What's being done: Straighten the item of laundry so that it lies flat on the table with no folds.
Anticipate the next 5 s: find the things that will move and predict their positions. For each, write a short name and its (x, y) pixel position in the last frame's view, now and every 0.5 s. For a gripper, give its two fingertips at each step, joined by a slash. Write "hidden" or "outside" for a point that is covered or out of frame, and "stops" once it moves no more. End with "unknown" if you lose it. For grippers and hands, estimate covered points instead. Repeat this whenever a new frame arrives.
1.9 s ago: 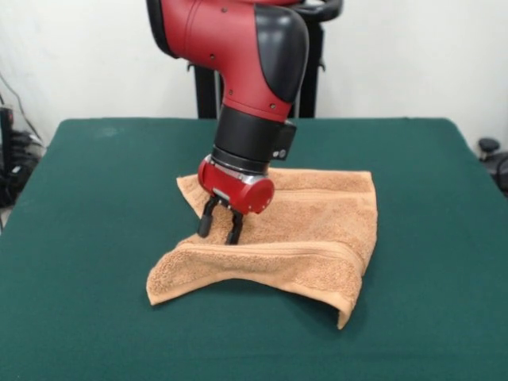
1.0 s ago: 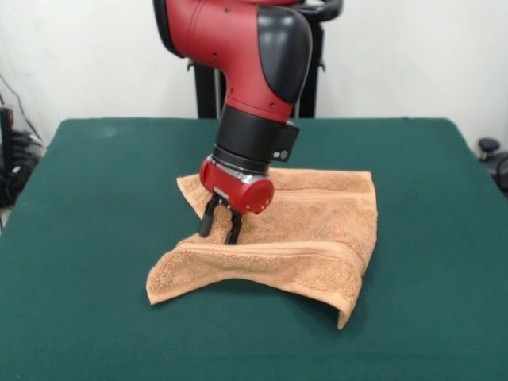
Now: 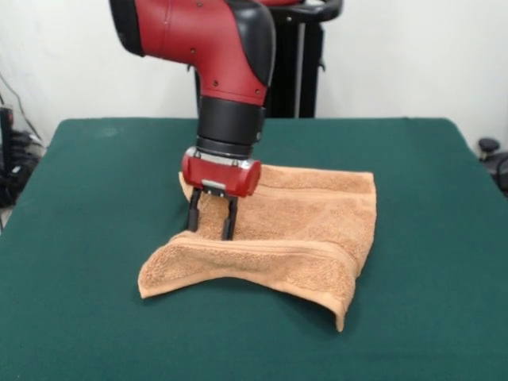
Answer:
orange towel: (271, 228) (267, 228) (262, 230) (260, 230) (260, 230) (259, 230) (259, 231) (259, 232) stops
gripper: (223, 242)/(198, 234) (217, 238)/(190, 235) (205, 239)/(178, 237) (203, 240)/(177, 238) (204, 239)/(176, 238) (204, 239)/(176, 240) (204, 241)/(176, 243) (204, 243)/(176, 244) (205, 244)/(176, 245) (203, 241)/(174, 242) (176, 207)/(146, 206)

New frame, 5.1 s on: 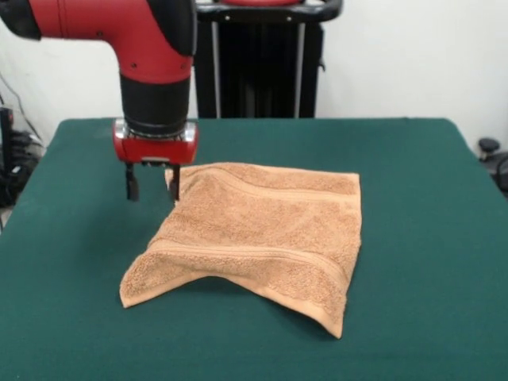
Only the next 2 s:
gripper: (172, 202)/(142, 201) (169, 186)/(140, 184) (197, 196)/(169, 195) (205, 208)/(178, 208) (199, 212)/(172, 212)

